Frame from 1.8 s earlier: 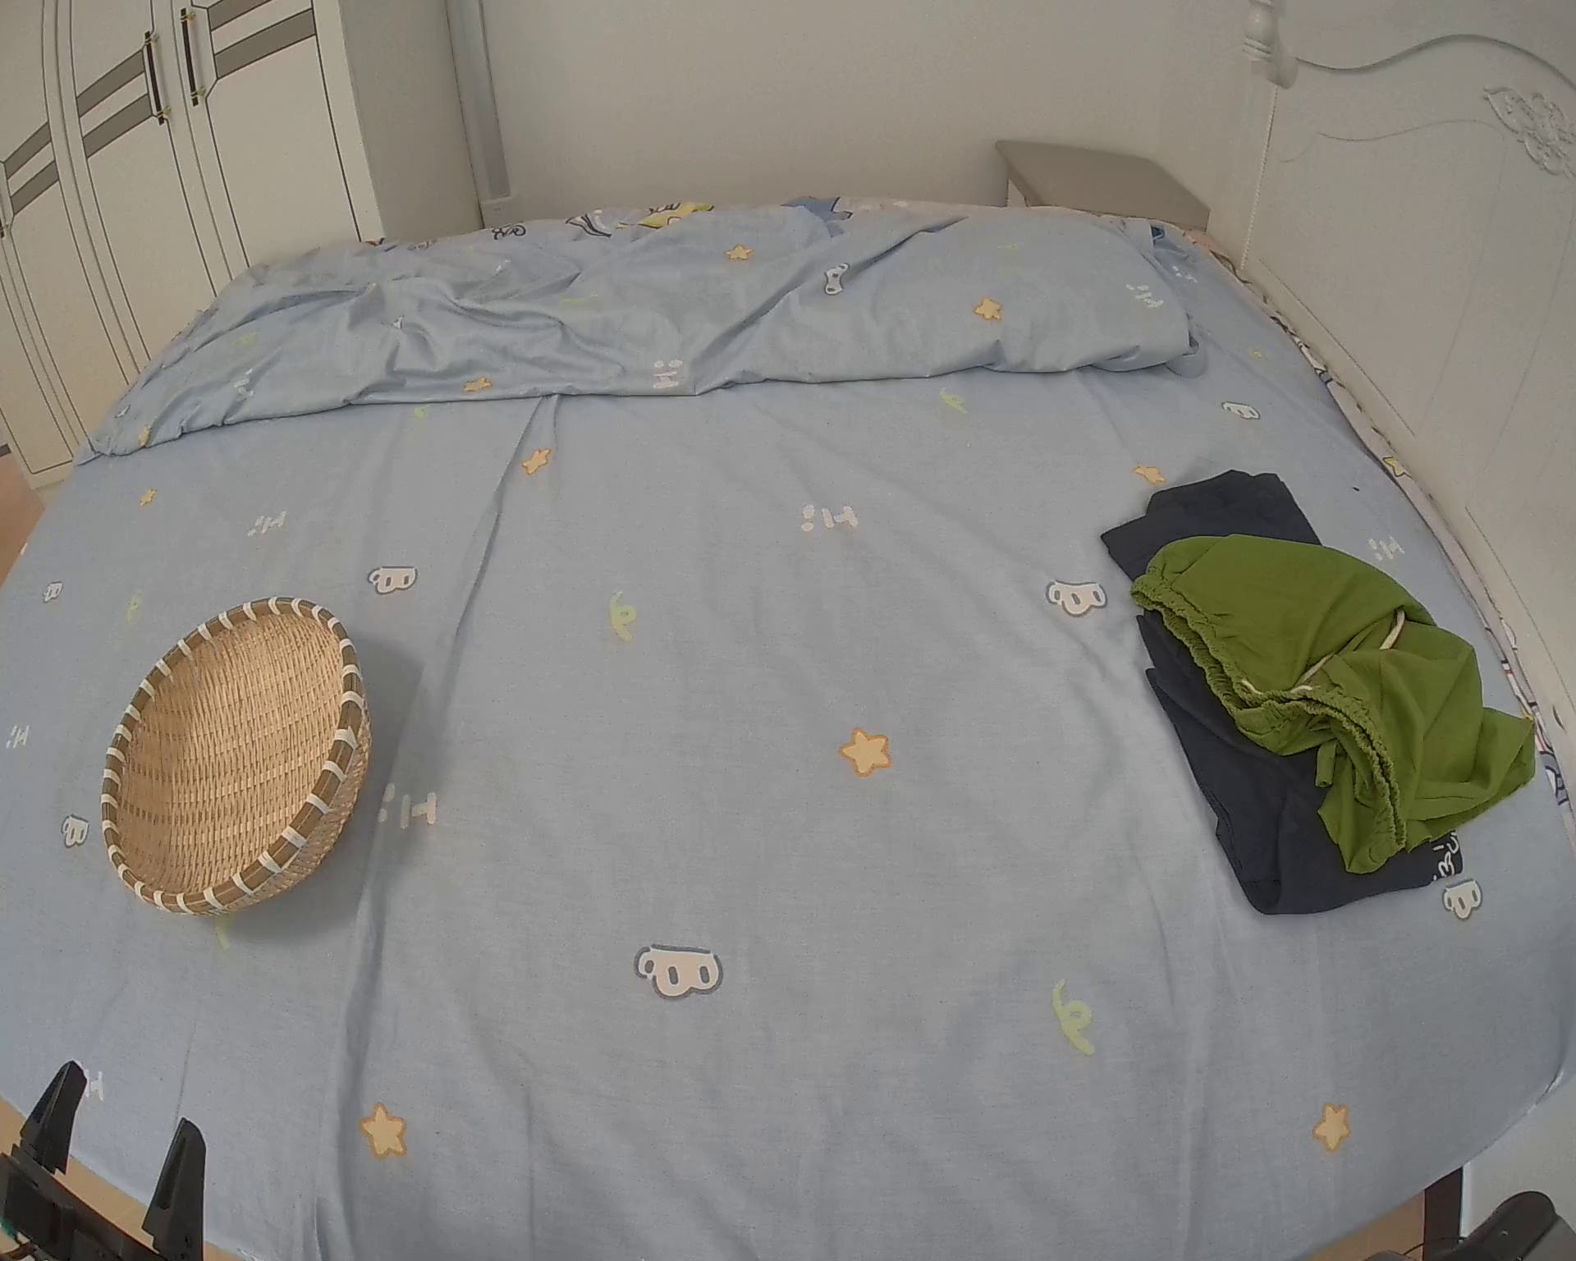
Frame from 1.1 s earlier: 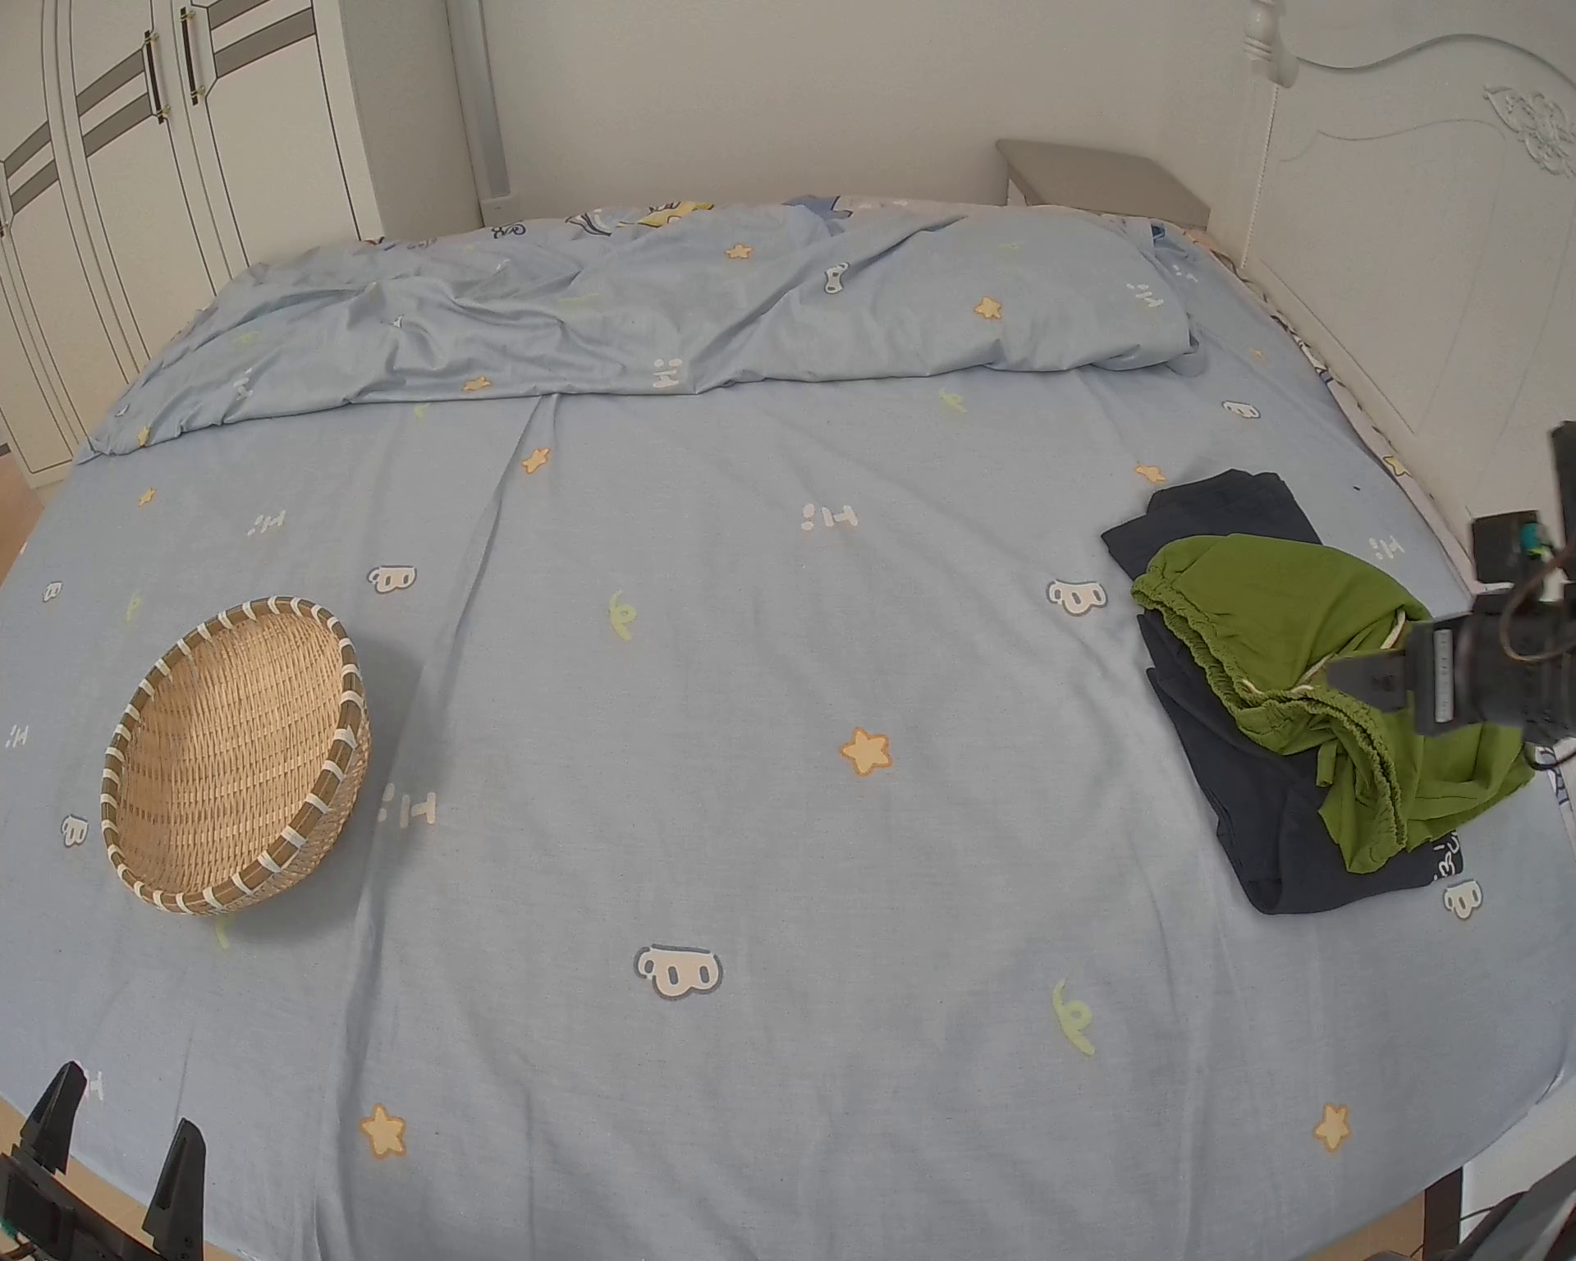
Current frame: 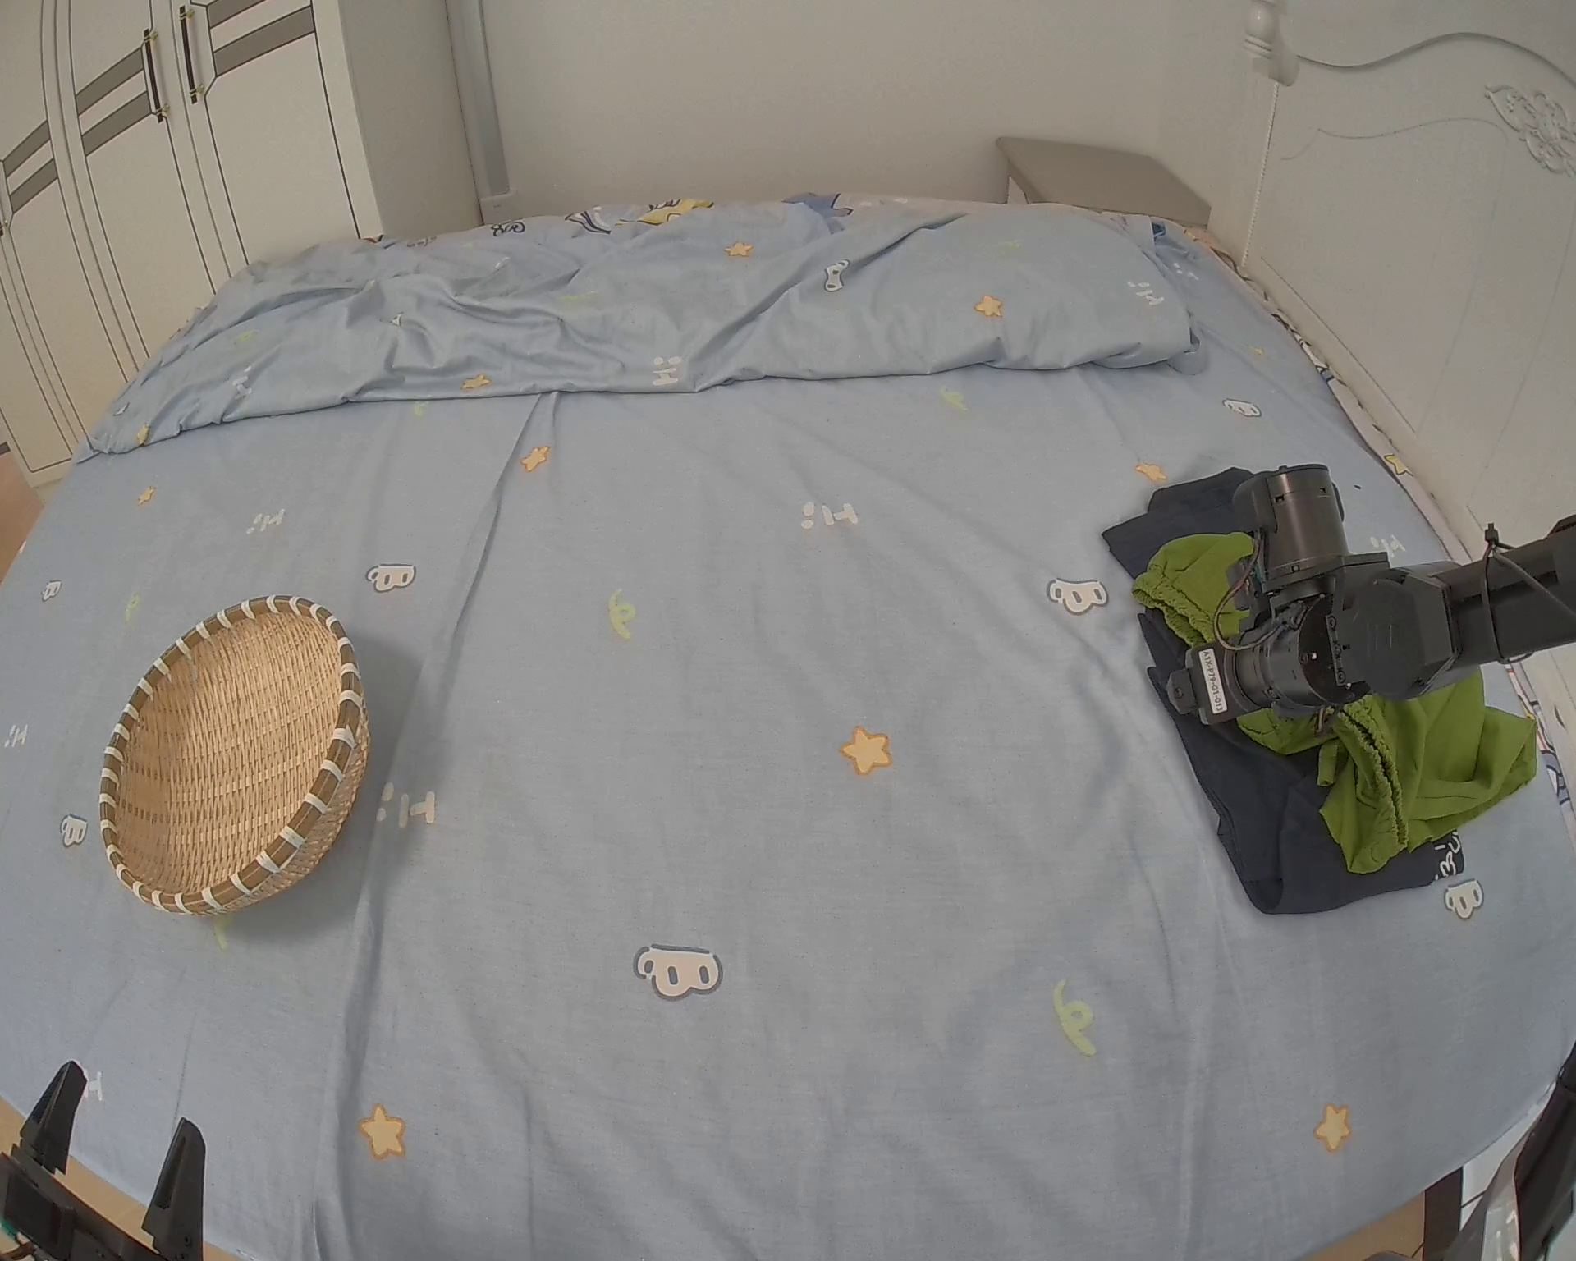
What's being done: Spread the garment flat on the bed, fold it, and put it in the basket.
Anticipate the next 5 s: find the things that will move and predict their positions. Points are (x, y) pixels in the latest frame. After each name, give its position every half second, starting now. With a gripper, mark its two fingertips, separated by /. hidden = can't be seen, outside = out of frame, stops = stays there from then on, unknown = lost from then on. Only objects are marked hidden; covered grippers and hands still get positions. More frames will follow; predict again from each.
green drawstring shorts: (1340, 685) (1340, 685) (1340, 685) (1340, 685) (1342, 687) (1343, 689) (1346, 689) (1349, 688) (1352, 687) (1252, 689) (1156, 688)
robot's right gripper: (1169, 692)/(1273, 654) (1165, 697)/(1267, 660) (1181, 705)/(1281, 668) (1229, 685)/(1240, 681) (1218, 701)/(1246, 690) (1191, 725)/(1292, 685) (1228, 727)/(1308, 695) (1266, 694)/(1276, 690) (1221, 624)/(1234, 622) (1099, 524)/(1115, 526) (988, 520)/(1005, 523)

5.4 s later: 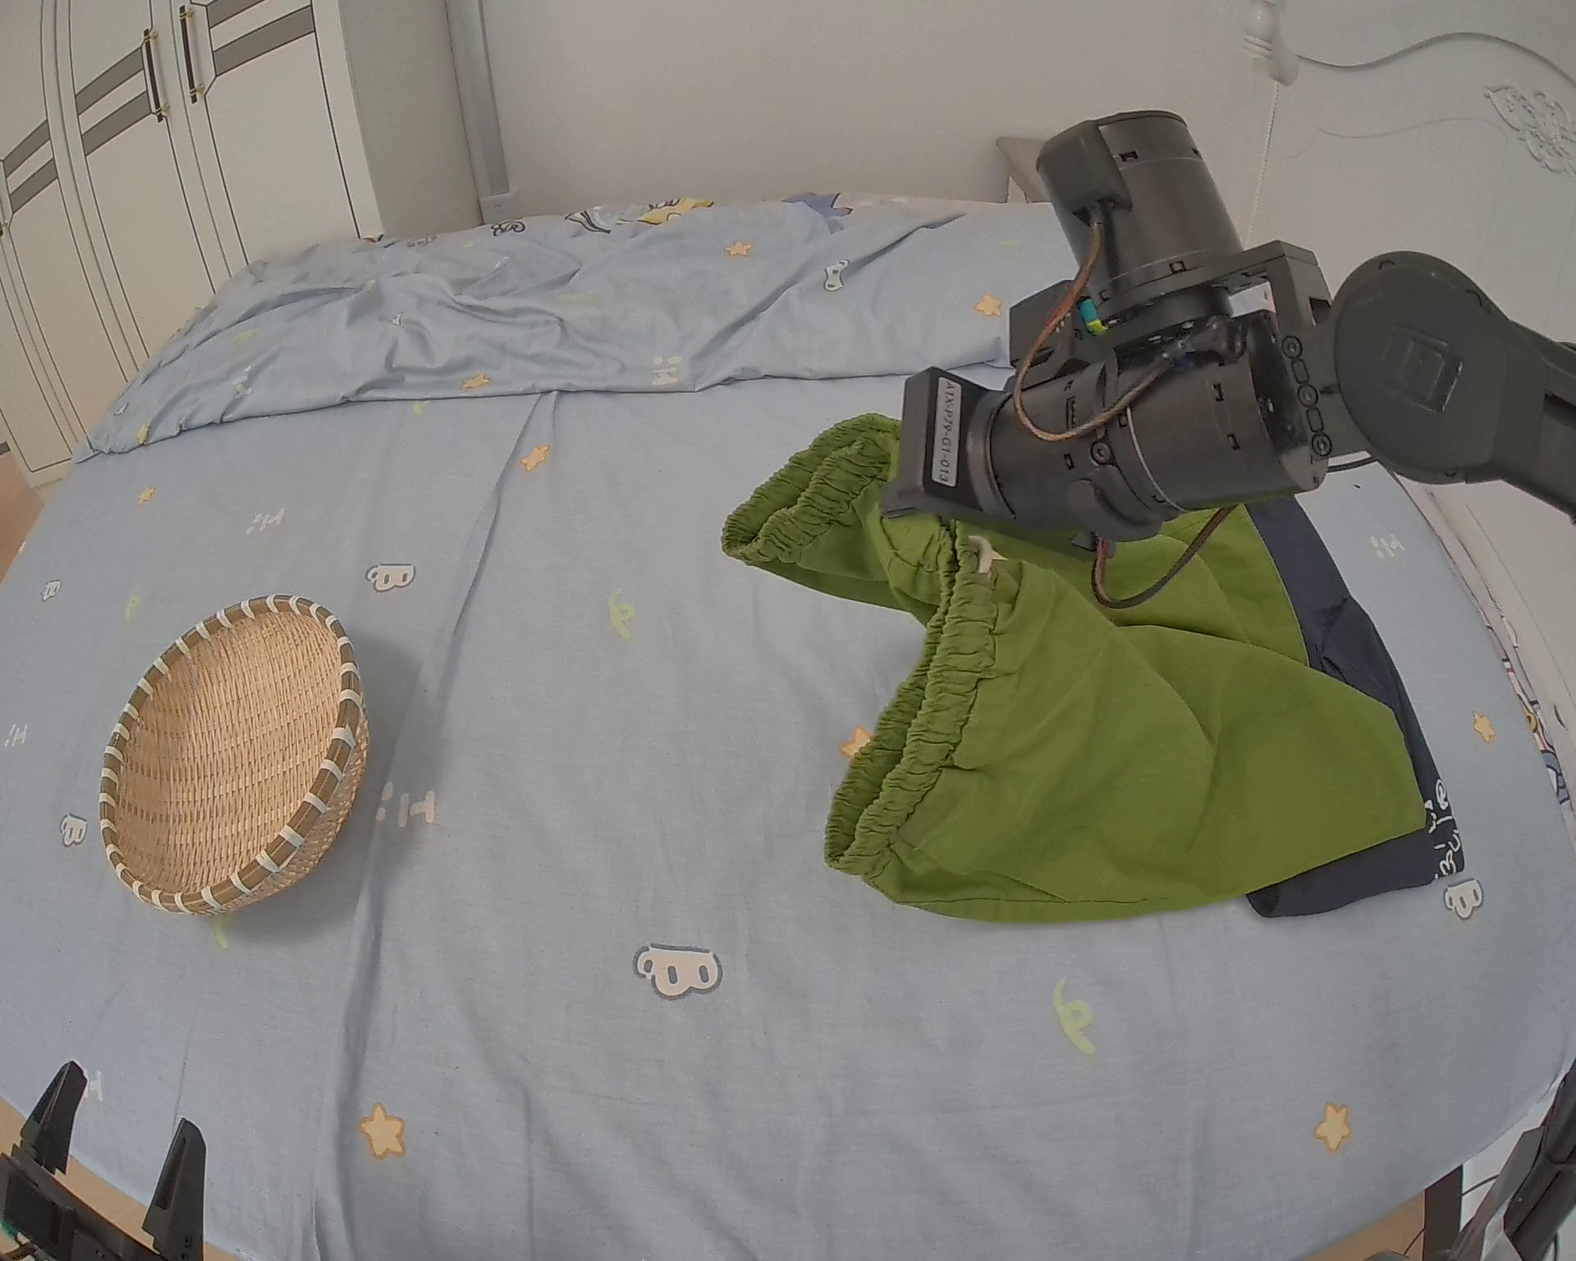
green drawstring shorts: (1093, 682) (1064, 716) (1035, 749) (1012, 776) stops
robot's left gripper: (72, 1058)/(181, 1118) (72, 1058)/(181, 1118) (72, 1058)/(181, 1118) (72, 1058)/(182, 1118) (65, 1047)/(184, 1120) (26, 896)/(83, 959) (320, 792)/(421, 813) (688, 938)/(801, 967) (714, 952)/(824, 975) (705, 945)/(812, 972) (763, 972)/(815, 984)
robot's right gripper: (874, 506)/(891, 510) (742, 629)/(760, 632) (701, 693)/(719, 697) (630, 702)/(794, 737) (866, 467)/(1005, 561) (1033, 474)/(1143, 571) (1123, 571)/(1217, 646) (1211, 618)/(1291, 678) (1232, 623)/(1309, 682) stops

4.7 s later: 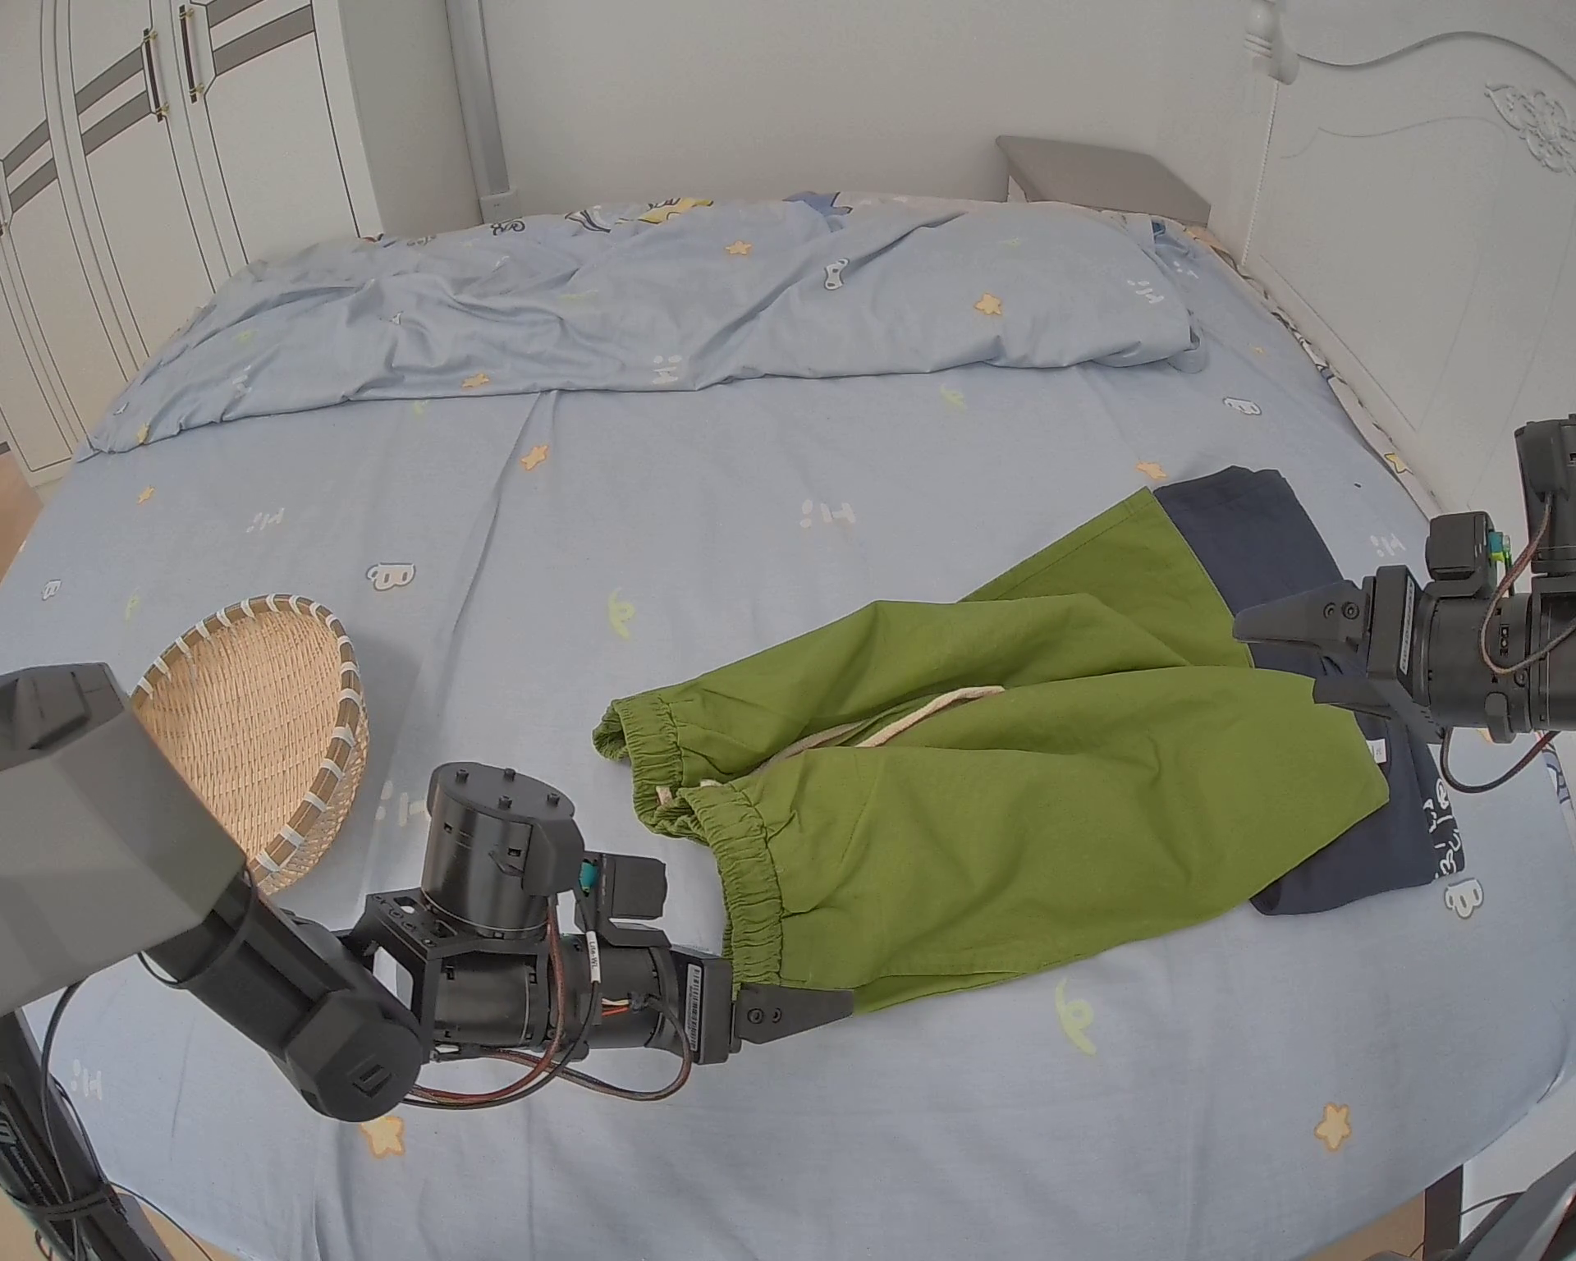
green drawstring shorts: (1012, 776) (1015, 776) (985, 786) (899, 829) (869, 845) (869, 845) (868, 845) (867, 845) (867, 845) (855, 859) (825, 912)
robot's left gripper: (732, 961)/(839, 989) (783, 965)/(794, 966) (660, 956)/(668, 951) (443, 990)/(446, 983) (420, 1008)/(422, 1001) (415, 1003)/(418, 997) (416, 1001)/(418, 995) (416, 999)/(418, 992) (416, 1000)/(418, 993) (396, 1002)/(398, 994) (355, 1089)/(358, 1084)
robot's right gripper: (1230, 632)/(1308, 689) (1231, 632)/(1308, 689) (1212, 658)/(1289, 712) (1177, 867)/(1251, 897) (1235, 1030)/(1302, 1029) (1193, 1023)/(1250, 1010) (1154, 1002)/(1205, 1000) (1129, 992)/(1169, 999) (1147, 1005)/(1155, 1007) (1157, 1045)/(1161, 1045) (1176, 1135)/(1181, 1134)

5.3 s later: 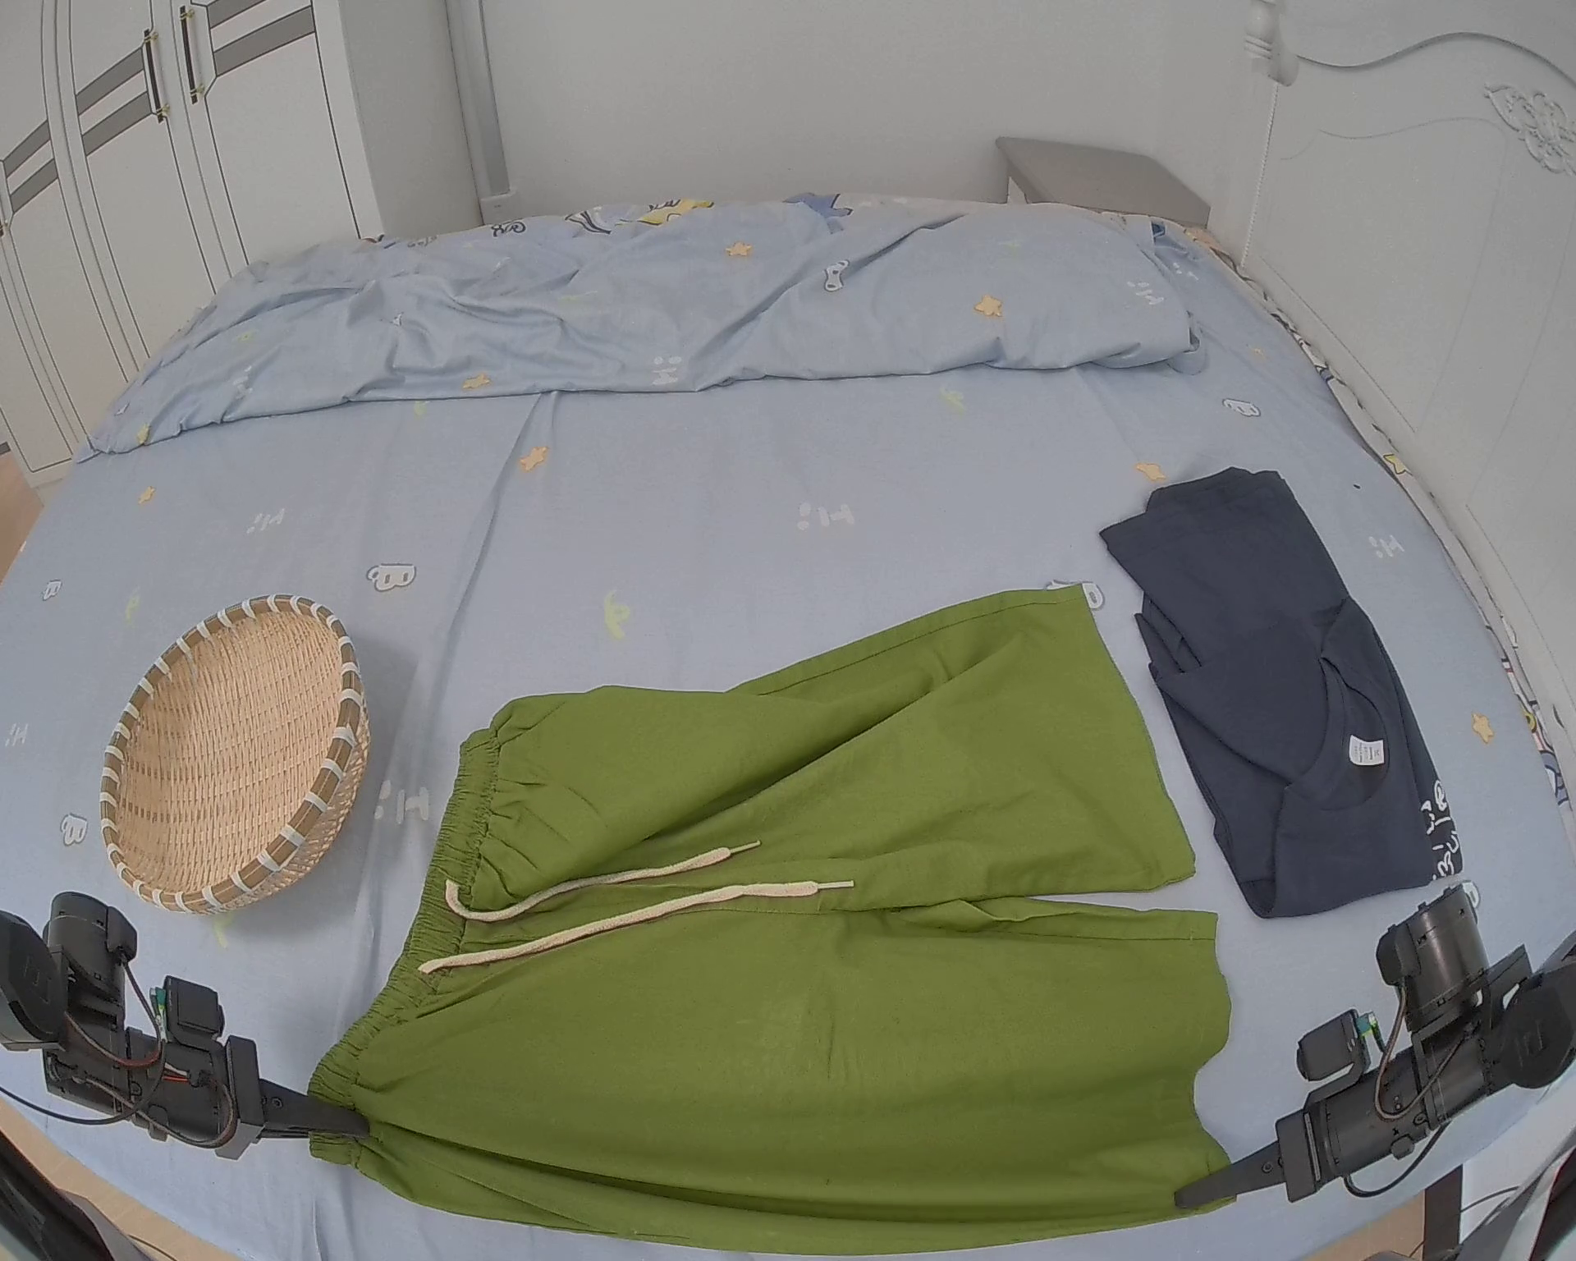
robot's left gripper: (344, 1116)/(349, 1112) (348, 1139)/(354, 1136) (326, 1152)/(373, 1122) (286, 1116)/(334, 1080) (290, 833)/(340, 772) (424, 694)/(489, 620) (444, 736)/(510, 669) (449, 757)/(514, 693) (465, 750)/(516, 703) (481, 727)/(490, 720) (471, 657)/(480, 649)
robot's right gripper: (1181, 1197)/(1186, 1195) (1173, 1228)/(1177, 1226) (1145, 1239)/(1204, 1208) (1173, 1125)/(1228, 1096) (1198, 710)/(1245, 704) (1104, 558)/(1159, 568) (1080, 586)/(1137, 594) (1077, 590)/(1135, 598) (1077, 590)/(1134, 598) (1079, 585)/(1137, 595) (1068, 561)/(1125, 572)

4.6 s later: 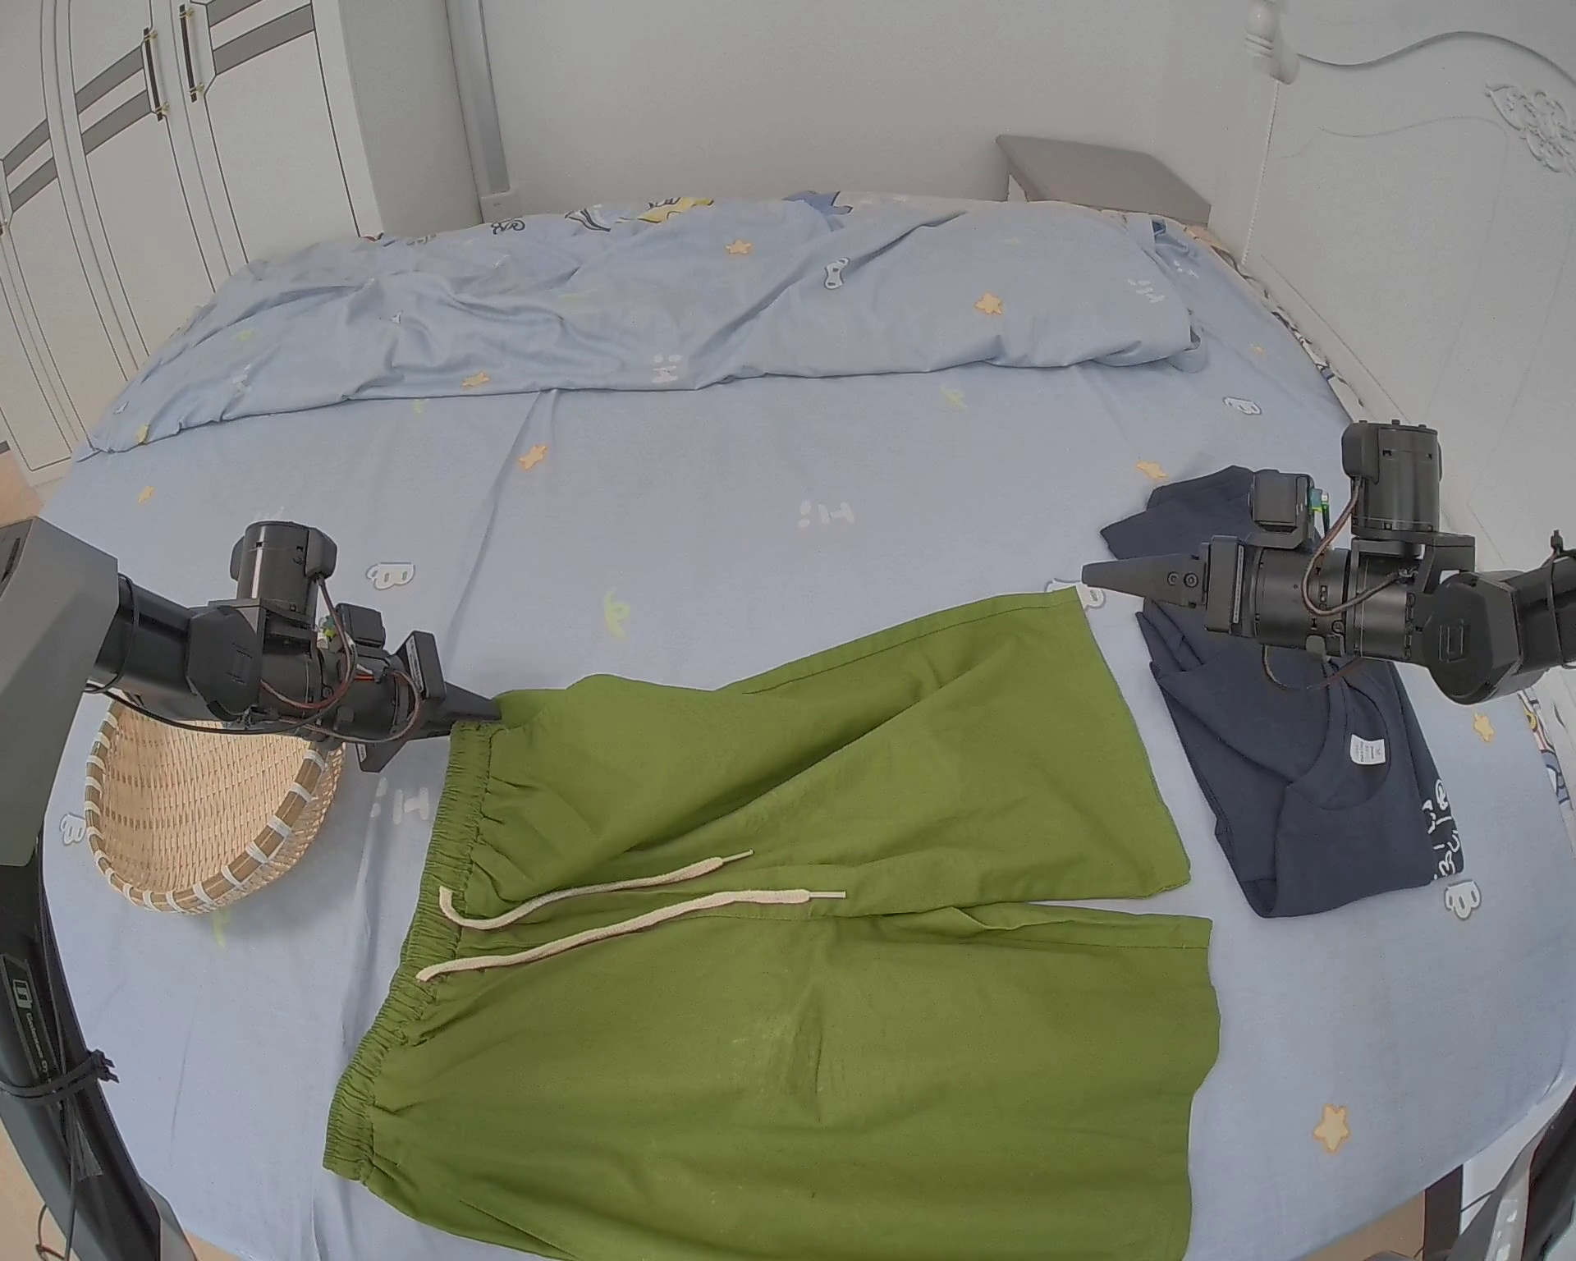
green drawstring shorts: (800, 956) (793, 940) (791, 933) stops
robot's left gripper: (479, 713)/(487, 705) (464, 644)/(472, 636) (452, 605)/(461, 597) (457, 613)/(465, 605) (457, 622)/(465, 614) (446, 610)/(454, 602) (444, 621)/(453, 613) (427, 643)/(490, 587) (406, 650)/(476, 583) (366, 947)/(429, 877) (323, 1074)/(382, 1038)
robot's right gripper: (1080, 580)/(1138, 590) (1061, 570)/(1118, 581) (1037, 606)/(1097, 615) (1025, 618)/(1086, 629) (1053, 624)/(1057, 625) (1077, 583)/(1081, 585) (1084, 578)/(1089, 580) (1057, 556)/(1118, 583) (1105, 562)/(1167, 594) (1189, 703)/(1249, 735) (1216, 761)/(1273, 782)

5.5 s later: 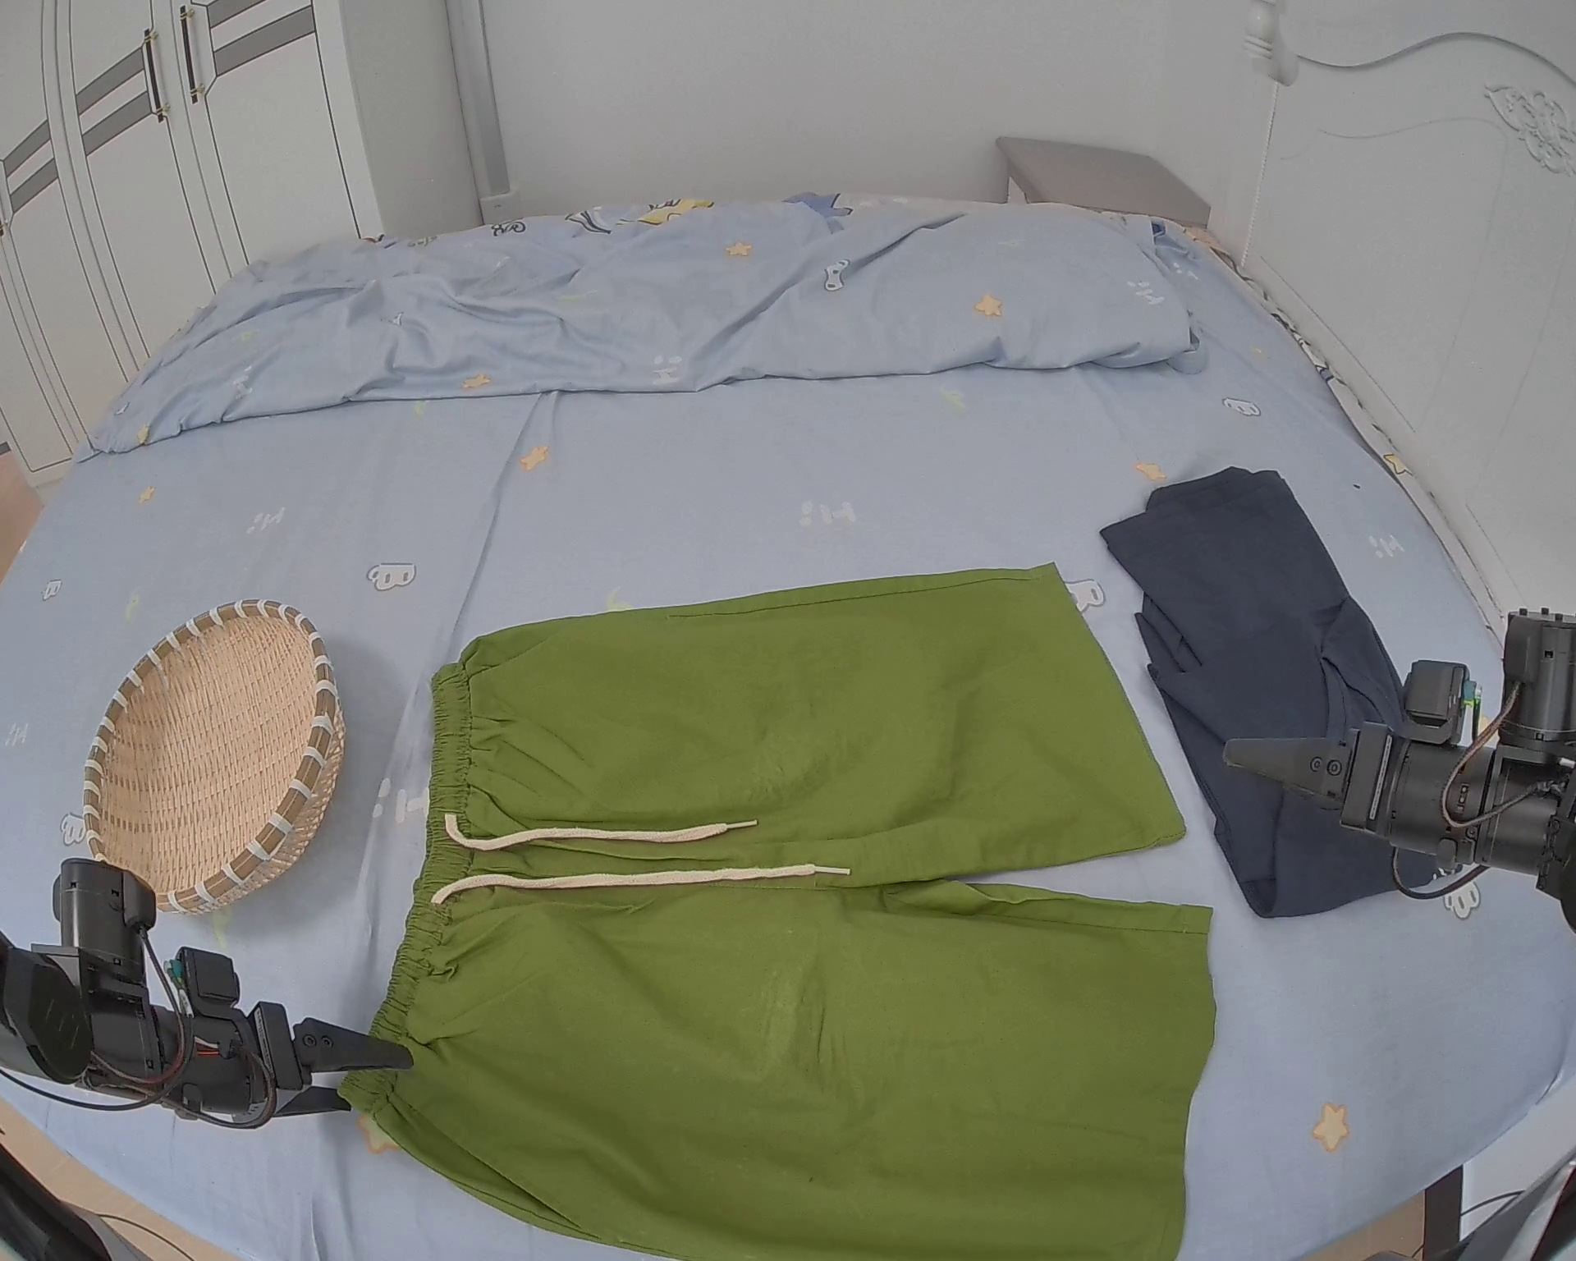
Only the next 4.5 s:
green drawstring shorts: (795, 924) (796, 925) (799, 927) (800, 929) (800, 931) (800, 931) (800, 931) (800, 931) (795, 905) (788, 867)
robot's left gripper: (343, 1089)/(399, 1049) (374, 1068)/(379, 1065) (373, 1083)/(378, 1080) (375, 1090)/(380, 1086) (377, 1093)/(382, 1089) (374, 1089)/(378, 1085) (373, 1088)/(378, 1085) (372, 1087)/(377, 1083) (367, 1071)/(371, 1066) (351, 899)/(355, 892)
robot's right gripper: (1221, 755)/(1277, 774) (1223, 760)/(1280, 780) (1213, 1020)/(1272, 1015) (1158, 1235)/(1222, 1191) outside/(1199, 1226) outside/(1167, 1235) outside/(1157, 1243) outside (1158, 1235)/(1163, 1231) (1179, 971)/(1183, 968)

